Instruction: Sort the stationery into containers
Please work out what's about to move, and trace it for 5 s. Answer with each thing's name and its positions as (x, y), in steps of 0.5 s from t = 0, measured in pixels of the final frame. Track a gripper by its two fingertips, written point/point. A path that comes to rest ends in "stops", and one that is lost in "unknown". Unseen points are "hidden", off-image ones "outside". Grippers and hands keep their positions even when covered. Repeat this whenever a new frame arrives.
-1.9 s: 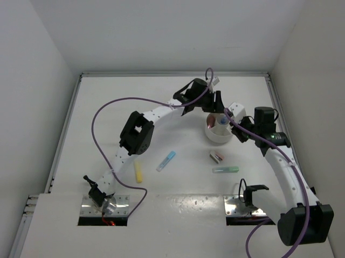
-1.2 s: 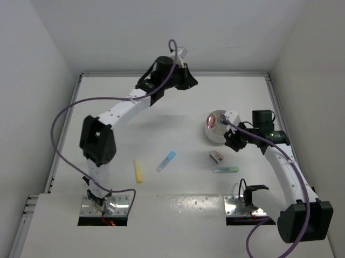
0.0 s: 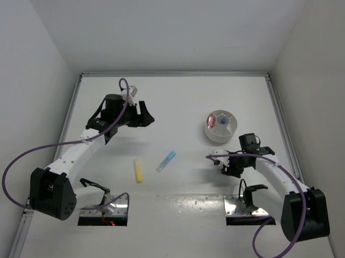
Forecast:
robot's left gripper: (142, 119)/(154, 119) (142, 118)/(154, 119) (143, 118)/(155, 119) (143, 118)/(155, 119) (143, 119)/(154, 120) (143, 119)/(154, 120) (143, 119)/(154, 120) (143, 119)/(155, 120) (144, 119)/(156, 121) (150, 122)/(150, 122) (135, 118)/(136, 118)
robot's right gripper: (226, 174)/(225, 164) (224, 176)/(223, 168) (222, 168)/(222, 164) (226, 124)/(229, 121) (238, 115)/(243, 115) (234, 112)/(239, 113) (233, 111)/(238, 112) (233, 115)/(237, 116) (230, 112)/(241, 114) (208, 110)/(213, 103) (189, 154)/(183, 139)

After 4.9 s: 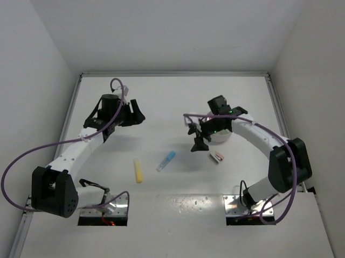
robot's left gripper: (133, 119)/(144, 117) (120, 123)/(124, 122) (114, 125)/(127, 121) (114, 124)/(127, 120) (114, 124)/(127, 119) (115, 123)/(128, 119) (119, 123)/(131, 120) (122, 124)/(134, 121) stops
robot's right gripper: (191, 150)/(188, 134) (175, 153)/(167, 144) (171, 168)/(162, 161) (165, 166)/(159, 161) (168, 168)/(165, 166) (163, 150)/(162, 146) (212, 99)/(217, 98) (236, 108)/(241, 109) (234, 107)/(238, 107) (232, 110)/(237, 110) (232, 112)/(236, 113)

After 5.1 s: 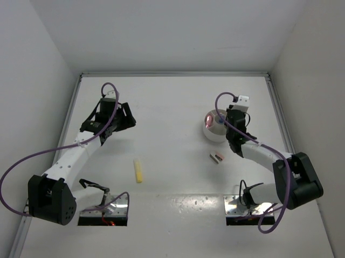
yellow highlighter: (138, 171) (138, 171) (138, 171) (138, 171) (138, 171) (138, 171) (138, 171) (138, 171) (138, 171) (138, 171) (144, 165)
robot's left gripper: (122, 124)/(135, 121) (123, 124)/(135, 121) (131, 123)/(131, 123) (138, 146)/(148, 144) (130, 150)/(142, 147) (129, 150)/(142, 146) (130, 149)/(141, 146) (129, 158)/(140, 154) (131, 165)/(142, 162) (133, 167)/(142, 165) (137, 163)/(141, 162)
robot's right gripper: (232, 113)/(236, 114) (228, 112)/(238, 114) (234, 105)/(235, 105) (205, 152)/(208, 138) (209, 163)/(213, 152) (209, 159)/(214, 147) (207, 159)/(212, 149) (192, 149)/(197, 138) (196, 132)/(204, 121) (199, 130)/(208, 118) (201, 130)/(210, 118)

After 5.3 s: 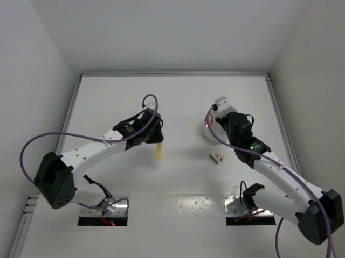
yellow highlighter: (159, 148) (206, 135) hidden hidden hidden hidden hidden hidden hidden hidden hidden
robot's left gripper: (159, 138)/(163, 138) (209, 123)/(212, 124) (244, 106)/(248, 109) (240, 114)/(244, 117) (238, 110)/(241, 113) (236, 111)/(239, 113) (235, 111)/(238, 114) (234, 112)/(237, 114) (235, 114)/(238, 116) (234, 115)/(238, 117) (229, 125)/(232, 128)
robot's right gripper: (229, 112)/(229, 112) (276, 104)/(277, 105) (279, 106)/(280, 106) (282, 109)/(282, 110) (282, 109)/(283, 109) (282, 110)/(282, 110) (282, 109)/(282, 110) (282, 109)/(283, 110) stops

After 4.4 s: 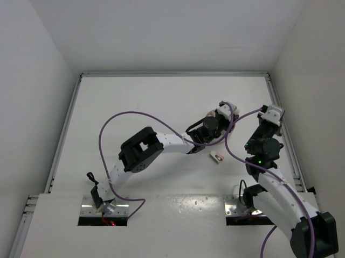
robot's left gripper: (234, 114)/(238, 117) (229, 125)/(232, 128) (226, 124)/(233, 130) (224, 125)/(233, 131) (222, 125)/(232, 133) (226, 119)/(236, 127) (229, 115)/(240, 125) (228, 112)/(228, 112) (133, 87)/(155, 83) (120, 118)/(140, 112) (123, 117)/(142, 112)
robot's right gripper: (283, 109)/(284, 110) (285, 109)/(285, 110) (285, 109)/(285, 110) (285, 109)/(285, 110) (285, 109)/(285, 110) (285, 109)/(285, 110) (285, 109)/(285, 110) (285, 109)/(286, 109) (219, 123)/(230, 108) (213, 161)/(216, 155) (212, 163)/(220, 150)

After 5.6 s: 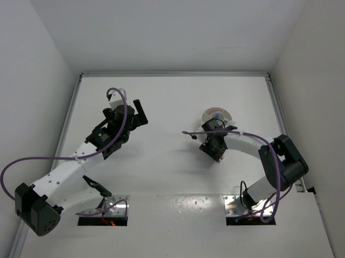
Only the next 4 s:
small pink stapler: (217, 156) (207, 147) hidden hidden hidden hidden hidden hidden hidden
robot's left gripper: (123, 117)/(142, 112) (123, 117)/(142, 112) (122, 117)/(141, 112) (121, 118)/(141, 113) (122, 118)/(141, 113) (122, 118)/(142, 113) (122, 118)/(142, 113) (122, 118)/(142, 113) (132, 115)/(132, 115)
robot's right gripper: (215, 159)/(218, 153) (205, 150)/(208, 145) (191, 116)/(195, 111) (198, 112)/(202, 107) (205, 116)/(208, 110) (206, 120)/(209, 113) (205, 121)/(208, 113) (204, 123)/(208, 112) (200, 105)/(201, 103)

